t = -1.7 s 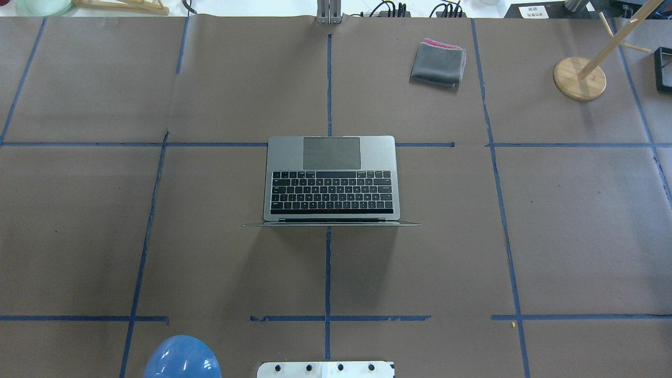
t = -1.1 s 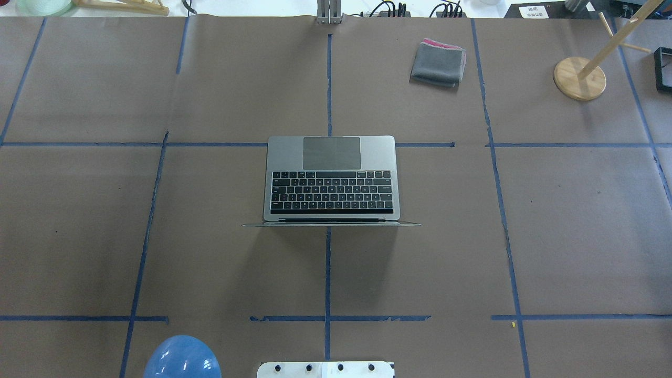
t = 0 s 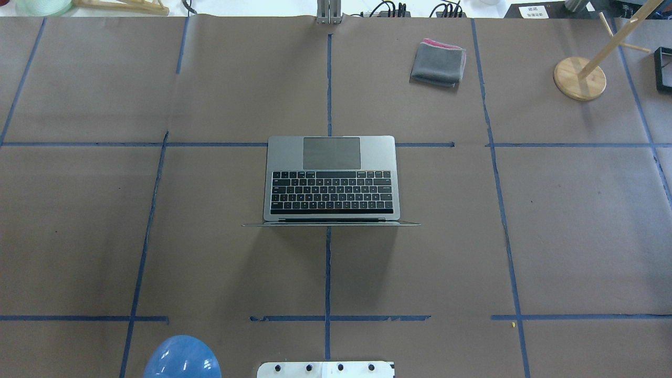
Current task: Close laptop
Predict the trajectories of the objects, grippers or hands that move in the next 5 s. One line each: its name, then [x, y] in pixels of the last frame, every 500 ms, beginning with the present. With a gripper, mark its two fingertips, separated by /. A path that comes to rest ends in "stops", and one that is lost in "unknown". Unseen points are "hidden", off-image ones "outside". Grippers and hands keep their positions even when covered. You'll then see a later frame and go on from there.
robot's left gripper: outside outside outside [3, 109]/[47, 105] [116, 142]/[161, 131] [192, 191]/[220, 184] [261, 246]/[262, 246] [279, 276]/[279, 276] [285, 277]/[285, 277] [286, 270]/[286, 270] [287, 248]/[287, 247]
robot's right gripper: outside outside outside outside [640, 134]/outside [552, 156]/[580, 165] [514, 197]/[514, 197] [454, 242]/[454, 242] [396, 281]/[396, 281] [369, 272]/[369, 272] [369, 251]/[369, 251]

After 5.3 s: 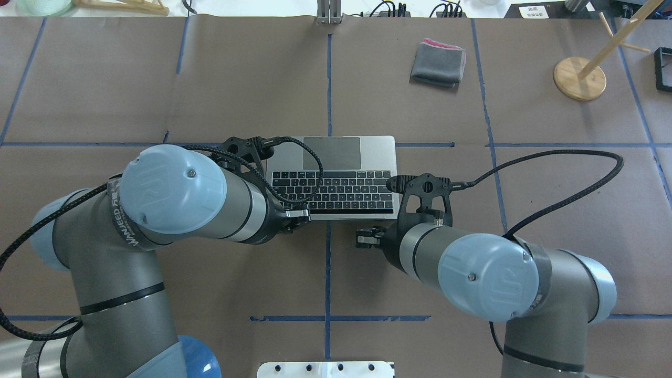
robot's left gripper: [288, 228]/[288, 228] [288, 200]/[288, 200] [293, 166]/[293, 166] [288, 148]/[288, 148] [288, 142]/[289, 142] [290, 136]/[291, 136] [293, 136]/[294, 136] [290, 144]/[290, 144] [290, 148]/[290, 148] [280, 134]/[292, 131] [184, 109]/[224, 99]
robot's right gripper: [375, 233]/[375, 233] [386, 182]/[386, 182] [393, 162]/[393, 162] [386, 150]/[386, 150] [375, 139]/[375, 139] [370, 135]/[370, 135] [371, 122]/[371, 122] [388, 95]/[406, 100] [407, 75]/[444, 88] [436, 69]/[473, 82] [522, 101]/[559, 103]

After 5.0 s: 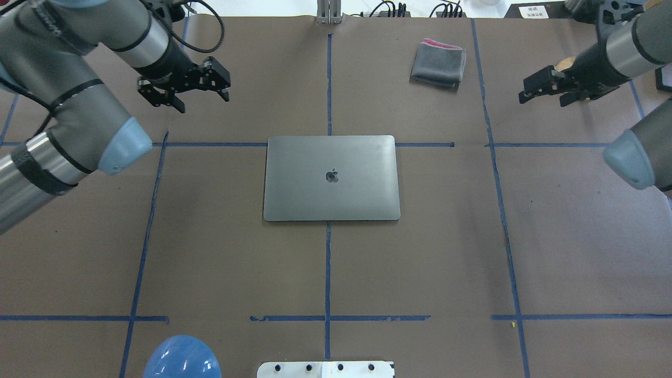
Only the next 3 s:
robot's left gripper: [184, 109]/[224, 99] [47, 102]/[92, 104] outside outside outside stops
robot's right gripper: [522, 101]/[559, 103] [641, 131]/outside outside outside outside outside outside

